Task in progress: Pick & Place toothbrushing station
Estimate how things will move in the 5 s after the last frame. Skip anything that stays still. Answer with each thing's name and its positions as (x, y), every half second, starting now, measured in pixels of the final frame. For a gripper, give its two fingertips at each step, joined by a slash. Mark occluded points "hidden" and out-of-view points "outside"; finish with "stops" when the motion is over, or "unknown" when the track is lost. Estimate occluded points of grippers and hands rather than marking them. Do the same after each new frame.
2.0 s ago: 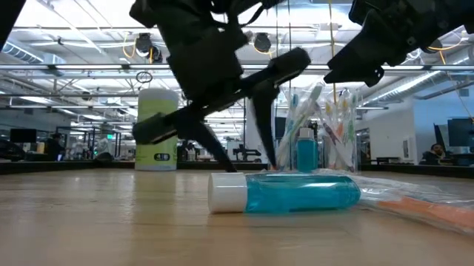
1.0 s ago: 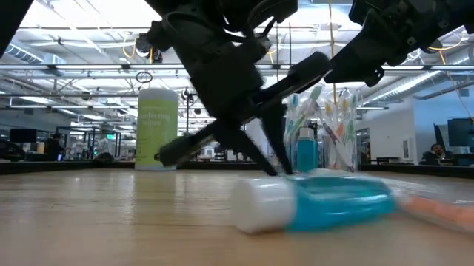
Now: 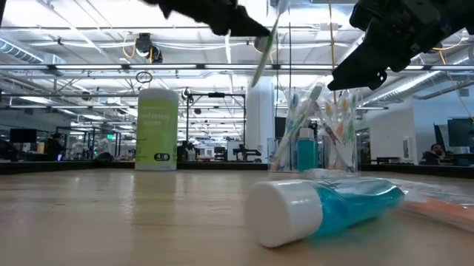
wrapped green toothbrush: (270, 41) (270, 87) (276, 120) (275, 127) (279, 129) stops
wrapped gray-blue toothbrush: (363, 183) (363, 183) (363, 183) (363, 183) (363, 183) (363, 183) (363, 183) (363, 183) (358, 182) (334, 118) (334, 84)
robot's left gripper: (268, 35)/(268, 35) (267, 73)/(267, 73) (274, 103)/(274, 103) (271, 121)/(271, 121) (267, 126)/(273, 127) (225, 80)/(229, 78) (196, 71)/(197, 62) (200, 66)/(200, 57) (203, 60)/(202, 50) stops
robot's right gripper: (332, 74)/(329, 86) (332, 75)/(329, 87) (332, 75)/(329, 87) (332, 75)/(329, 87) (318, 72)/(318, 84) (283, 76)/(285, 85) (301, 131)/(308, 139) (332, 164)/(342, 169) (329, 189)/(336, 193) (305, 115)/(305, 115) (329, 54)/(329, 54)

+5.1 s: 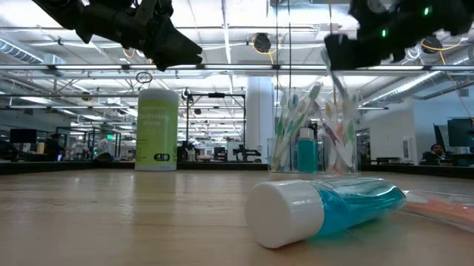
wrapped gray-blue toothbrush: (339, 87) (332, 100) (340, 113) (343, 127) (342, 132) stops
robot's left gripper: (203, 60)/(202, 51) (202, 60)/(202, 51) (201, 63)/(201, 55) (201, 64)/(200, 55) (201, 64)/(200, 55) (201, 62)/(199, 53) (201, 53)/(196, 44) stops
robot's right gripper: (332, 67)/(332, 67) (326, 78)/(326, 78) (336, 95)/(336, 95) (340, 113)/(340, 113) (336, 115)/(339, 115) (334, 74)/(342, 78) (322, 19)/(323, 31) (294, 28)/(296, 46) outside/(472, 99) outside outside

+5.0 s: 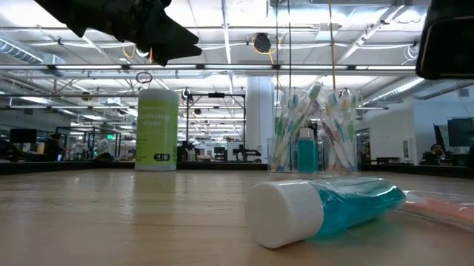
blue mouthwash bottle with white cap: (322, 211) (321, 211) (322, 211) (322, 211) (322, 211) (313, 211) stops
wrapped orange toothbrush: (446, 211) (449, 214) (450, 216) (450, 216) (448, 218) (409, 226) (364, 63) (320, 18) (276, 13) (249, 9) (249, 7)
robot's left gripper: (202, 52)/(198, 41) (202, 52)/(198, 41) (202, 52)/(198, 41) (201, 54)/(197, 43) (201, 54)/(197, 45) (200, 55)/(196, 46) (200, 55)/(196, 46) (200, 50)/(194, 39) (217, 30)/(210, 20) (233, 12)/(229, 2) outside
robot's right gripper: outside outside (392, 26)/(371, 39) (461, 74)/(389, 90) (442, 196)/(388, 184) (455, 235)/(438, 231) (454, 61)/(447, 62) (276, 28)/(275, 28) (256, 10)/(255, 11) (254, 10)/(254, 12) (253, 6)/(253, 8)

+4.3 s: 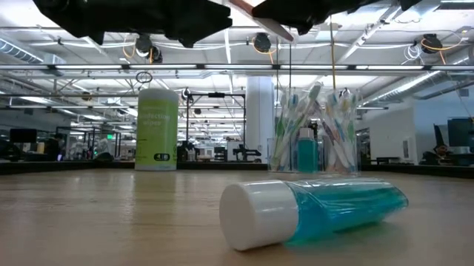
wrapped orange toothbrush: (250, 10) (249, 8) (249, 5) (250, 9) (261, 40) (272, 71) (271, 113) (270, 119) (270, 121) (271, 125) (272, 128)
robot's left gripper: (232, 20)/(230, 10) outside outside outside (233, 17)/(233, 17) (259, 51)/(259, 51) (268, 98)/(268, 98) (263, 105)/(263, 105) (262, 110)/(262, 110) (267, 119)/(267, 119) (266, 120)/(267, 120)
robot's right gripper: (255, 13)/(255, 14) (254, 9)/(254, 10) outside/(252, 2) (251, 2)/(251, 4) (260, 25)/(264, 29) (279, 33)/(282, 36) (288, 52)/(291, 53) stops

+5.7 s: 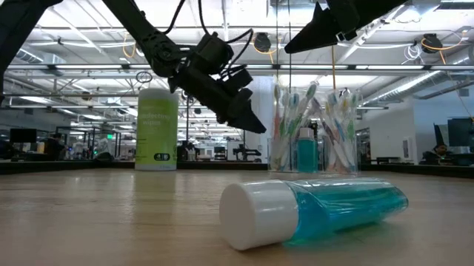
blue mouthwash bottle with white cap: (311, 213) (311, 213) (311, 213) (311, 213) (311, 213) (303, 201) (291, 181) (278, 160) (287, 108) (296, 55) (304, 3)
robot's left gripper: (262, 130)/(265, 129) (247, 133)/(251, 131) (207, 62)/(207, 54) (167, 60)/(164, 51) (156, 70)/(151, 60) (161, 60)/(155, 48) (162, 58)/(155, 47) (168, 51)/(163, 39) (198, 35)/(193, 25) (228, 39)/(222, 39) (238, 3)/(231, 1)
robot's right gripper: (287, 50)/(290, 51) (286, 50)/(289, 51) (257, 12)/(256, 21) outside/(232, 21) (341, 117)/(280, 138) (339, 145)/(281, 169) (333, 220)/(284, 210) (299, 167)/(276, 165) (294, 31)/(287, 34) (306, 16)/(298, 20) outside/(297, 12)

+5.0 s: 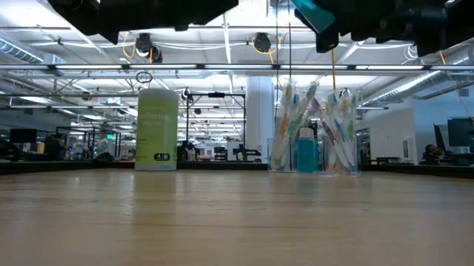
blue mouthwash bottle with white cap: (304, 3) (298, 6) (292, 8) (291, 9) (289, 17) (287, 26) (303, 52) (313, 91) (307, 97) (308, 98) (305, 116)
robot's left gripper: (238, 3)/(231, 1) outside outside outside outside (284, 1)/(277, 1) (285, 43)/(282, 43) (317, 84)/(322, 84) (303, 88)/(310, 86) (303, 85)/(312, 82) (307, 100)/(315, 97)
robot's right gripper: outside/(297, 12) (298, 9)/(282, 26) (299, 6)/(283, 24) (299, 2)/(283, 21) (299, 2)/(283, 21) outside/(280, 22) (333, 24)/(314, 44) (351, 31)/(342, 44) (342, 41)/(341, 42) stops

